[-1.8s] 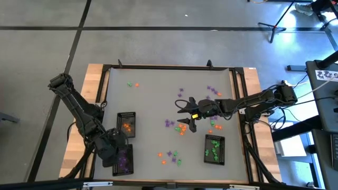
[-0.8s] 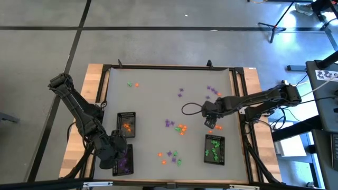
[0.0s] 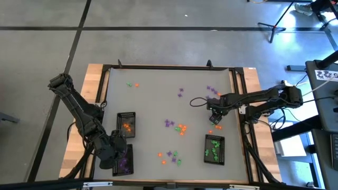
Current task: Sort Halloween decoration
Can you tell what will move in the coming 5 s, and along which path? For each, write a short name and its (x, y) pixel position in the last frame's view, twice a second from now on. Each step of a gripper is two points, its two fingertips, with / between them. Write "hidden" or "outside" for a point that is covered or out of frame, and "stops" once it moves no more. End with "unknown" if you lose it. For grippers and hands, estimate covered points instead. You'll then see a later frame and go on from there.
robot's left gripper: (123, 153)/(122, 158) (123, 153)/(122, 158) (123, 153)/(122, 158) (123, 153)/(122, 158) (123, 154)/(122, 158) (123, 154)/(122, 158) (123, 154)/(122, 158) (123, 154)/(122, 158) (125, 152)/(124, 156) (152, 115)/(154, 119) (180, 119)/(180, 123)
robot's right gripper: (217, 117)/(221, 112) (215, 115)/(219, 109) (216, 118)/(221, 113) (214, 114)/(219, 108) (212, 115)/(216, 111) (213, 116)/(216, 113) (204, 112)/(205, 111) (186, 118)/(186, 118) (184, 114)/(184, 114) stops

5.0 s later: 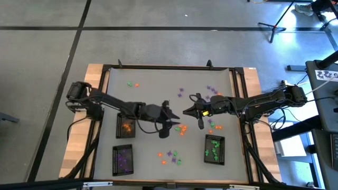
robot's left gripper: (180, 119)/(180, 123) (183, 115)/(183, 120) (181, 113)/(182, 117) (182, 112)/(183, 116) (182, 111)/(183, 115) (181, 113)/(182, 114) (181, 113)/(181, 113) (178, 114)/(178, 114) (175, 115)/(175, 115) (175, 110)/(176, 112) (180, 107)/(181, 111)
robot's right gripper: (183, 113)/(183, 112) (184, 113)/(184, 113) (182, 112)/(182, 111) (181, 112)/(181, 111) (180, 112)/(180, 112) (180, 112)/(180, 112) (180, 114)/(180, 113) (180, 116)/(180, 111) (180, 116)/(180, 111) (184, 109)/(185, 104) (189, 106)/(190, 101)

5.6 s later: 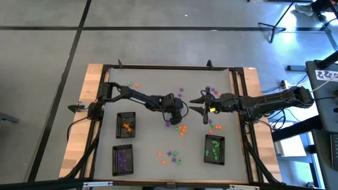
robot's left gripper: (179, 109)/(179, 112) (178, 111)/(178, 111) (181, 108)/(181, 111) (182, 106)/(182, 110) (181, 108)/(181, 110) (180, 110)/(180, 110) (172, 118)/(172, 118) (137, 148)/(137, 148) (125, 157)/(125, 158) (139, 139)/(140, 143) (157, 147)/(156, 151)

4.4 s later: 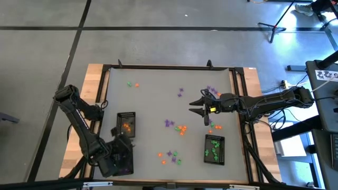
orange toy pumpkin: (160, 155) (160, 155) hidden hidden hidden hidden (128, 125) hidden (129, 124) stops
robot's left gripper: (133, 141)/(134, 146) (157, 147)/(156, 151) (162, 153)/(160, 158) (161, 152)/(160, 158) (160, 151)/(160, 152) (145, 133)/(145, 133) (127, 120)/(127, 120) (139, 125)/(140, 130) (165, 151)/(163, 156) (167, 163)/(165, 167) (164, 156)/(163, 159)

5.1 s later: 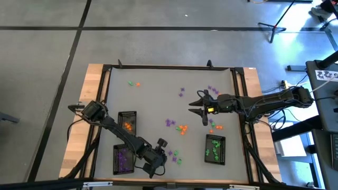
robot's left gripper: (164, 155)/(163, 157) (158, 143)/(158, 143) (136, 121)/(136, 121) (131, 117)/(133, 120) (131, 102)/(133, 105) (128, 86)/(130, 89) (129, 78)/(132, 80) (130, 83)/(132, 84) (129, 81)/(132, 82) (129, 83)/(132, 84) (131, 85)/(132, 85)

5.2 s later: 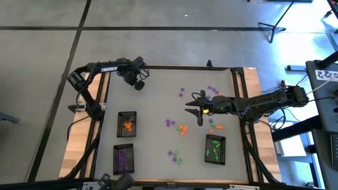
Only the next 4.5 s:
robot's left gripper: (133, 84)/(133, 84) (149, 81)/(149, 81) (140, 81)/(141, 82) (137, 85)/(141, 87) (139, 86)/(139, 86) (144, 87)/(145, 87) (157, 103)/(157, 103) (162, 105)/(162, 105) stops
robot's right gripper: (185, 109)/(185, 105) (185, 109)/(186, 105) (185, 110)/(185, 105) (185, 110)/(185, 106) (185, 110)/(185, 106) (185, 111)/(185, 106) (177, 111)/(177, 107) (166, 113)/(167, 108) (164, 109)/(165, 105) (165, 109)/(166, 105)

